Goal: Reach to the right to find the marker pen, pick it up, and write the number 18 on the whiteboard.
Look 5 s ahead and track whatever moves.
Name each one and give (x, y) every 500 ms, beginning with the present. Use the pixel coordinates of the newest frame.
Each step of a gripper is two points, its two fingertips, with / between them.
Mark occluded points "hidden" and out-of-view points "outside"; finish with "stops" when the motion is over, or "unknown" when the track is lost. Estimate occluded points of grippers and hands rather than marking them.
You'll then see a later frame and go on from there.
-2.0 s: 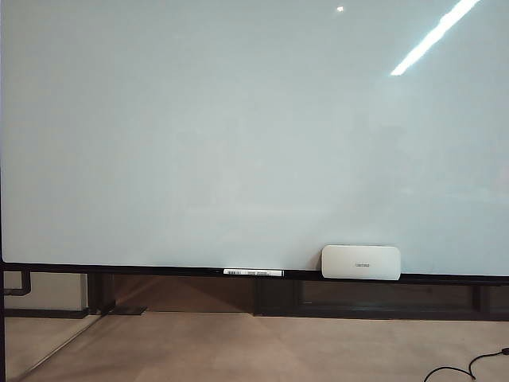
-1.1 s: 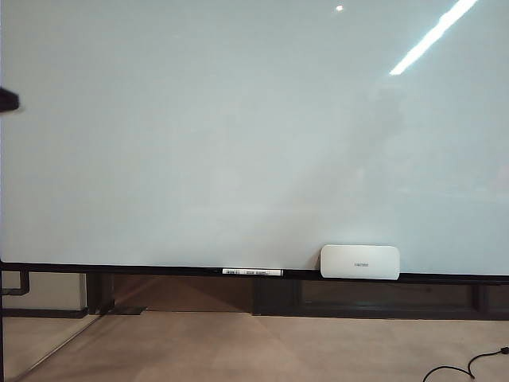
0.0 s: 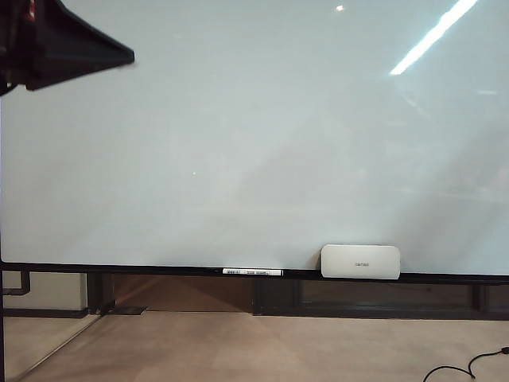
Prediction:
robot's left gripper: (136, 63)/(136, 63) (150, 112)/(150, 112) (152, 110)/(152, 110) (150, 134)/(150, 134) (166, 171)/(166, 171) (164, 168)/(164, 168) (160, 179)/(160, 179) (159, 184)/(159, 184) stops

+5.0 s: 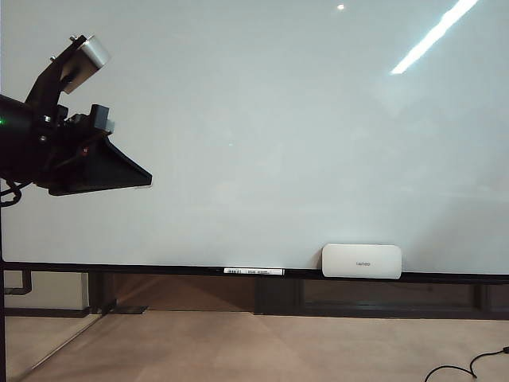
robot's left gripper: (159, 186)/(159, 186) (159, 186)/(159, 186) (157, 189)/(157, 189) (156, 189)/(156, 189) (156, 189)/(156, 189) (156, 190)/(156, 190) (156, 191)/(156, 191) (156, 193)/(156, 193) (167, 183)/(167, 183) (169, 84)/(169, 84) outside

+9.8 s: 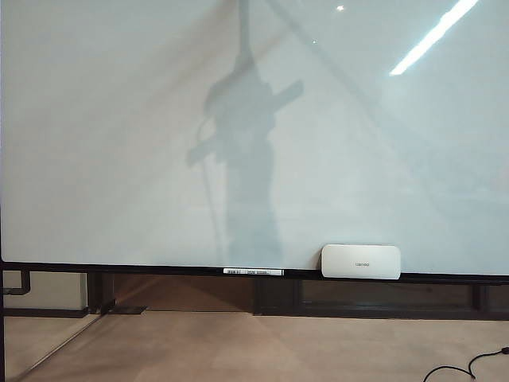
white marker pen: hidden hidden (247, 26) (247, 30) (249, 39) hidden hidden hidden hidden hidden hidden
robot's right gripper: outside outside (255, 33)/(262, 33) (254, 54)/(262, 53) (255, 63)/(263, 62) outside outside outside outside outside outside

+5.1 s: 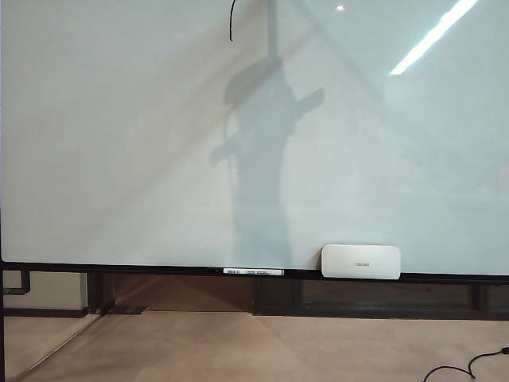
white marker pen: hidden (274, 6) (275, 27) hidden hidden hidden hidden hidden hidden hidden (310, 16)
robot's right gripper: outside (286, 14)/(293, 13) (284, 69)/(291, 68) (282, 65)/(289, 64) outside (291, 6)/(298, 5) outside (294, 11)/(302, 10) (304, 14)/(311, 12) (317, 20)/(324, 17) (318, 65)/(325, 63)

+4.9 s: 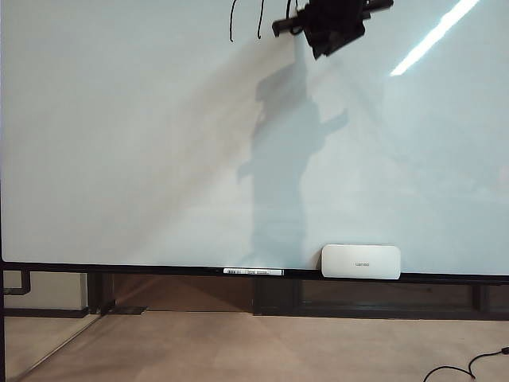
white marker pen: (310, 16) hidden hidden (269, 3) (275, 5) (271, 9) (273, 11) (275, 12) (277, 15) (296, 12) (305, 9)
robot's right gripper: (318, 59)/(326, 58) (314, 90)/(321, 89) (288, 26)/(295, 25) (275, 37)/(283, 37) (281, 44)/(288, 44) (278, 50)/(285, 49) (282, 51)/(289, 50) (283, 50)/(290, 49) (284, 57)/(291, 56) (306, 59)/(314, 57) (314, 54)/(321, 53)

